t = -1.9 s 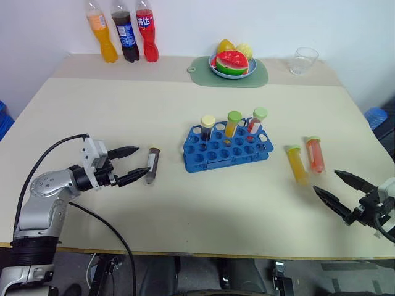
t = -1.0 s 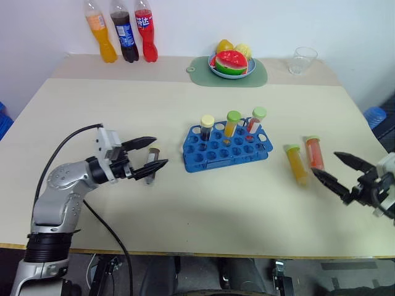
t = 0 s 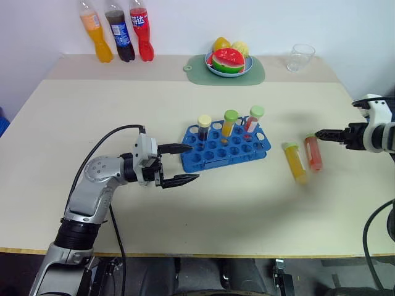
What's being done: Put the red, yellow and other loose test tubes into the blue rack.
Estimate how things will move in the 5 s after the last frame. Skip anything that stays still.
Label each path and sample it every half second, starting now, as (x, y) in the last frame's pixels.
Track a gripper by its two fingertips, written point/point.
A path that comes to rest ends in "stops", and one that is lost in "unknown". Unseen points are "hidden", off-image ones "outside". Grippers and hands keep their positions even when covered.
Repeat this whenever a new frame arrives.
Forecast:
red test tube with green cap: (313, 152) (313, 151) (319, 137) (307, 117) (279, 117) (263, 125) (260, 134) (260, 139) (260, 139) (260, 139) (267, 140)
yellow test tube with green cap: (295, 163) (294, 162) (294, 162) (295, 163) hidden hidden (295, 163) (295, 163) (295, 163) (294, 161) (294, 180)
left gripper: (193, 147)/(200, 176) (191, 154)/(199, 182) (191, 154)/(199, 182) (192, 150)/(200, 176) (191, 147)/(199, 173) (188, 147)/(195, 173) (187, 147)/(194, 173) (191, 149)/(199, 175) (197, 154)/(202, 179) (191, 158)/(199, 184) (189, 156)/(198, 182)
right gripper: (315, 134)/(321, 133) (306, 144)/(319, 140) (309, 135)/(323, 130) (298, 113)/(314, 110) (270, 113)/(287, 111) (255, 121)/(270, 119) (247, 129)/(270, 126) (256, 142)/(279, 129) (286, 152)/(307, 145) (285, 155)/(297, 151) (281, 175)/(293, 166)

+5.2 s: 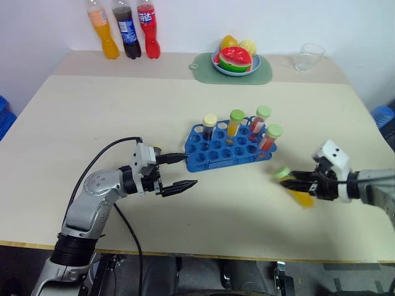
red test tube with green cap: (269, 140) (262, 138) (260, 138) (259, 138) (259, 138) (261, 138) (266, 139) stops
yellow test tube with green cap: (294, 187) (231, 142) (228, 135) (229, 135) (232, 140) (235, 144) (239, 144) stops
dark brown test tube with cream cap: (155, 163) hidden hidden (146, 166) (146, 166) (147, 166) (152, 164) (160, 165) (180, 156) (211, 132) (215, 140)
left gripper: (189, 155)/(198, 181) (188, 156)/(196, 179) (184, 155)/(192, 178) (177, 152)/(182, 171) (163, 147)/(163, 155) (153, 144)/(149, 144) (160, 151)/(155, 153) (167, 154)/(158, 155) (188, 147)/(184, 141) (219, 128)/(211, 119) (223, 140)/(216, 129)
right gripper: (279, 183)/(291, 173) (218, 135)/(235, 128) (218, 127)/(233, 121) (224, 136)/(239, 128) (238, 166)/(252, 146) (249, 192)/(261, 162) (248, 201)/(255, 167) (243, 195)/(252, 162) (241, 190)/(253, 160) (246, 186)/(261, 159) (250, 185)/(269, 159)

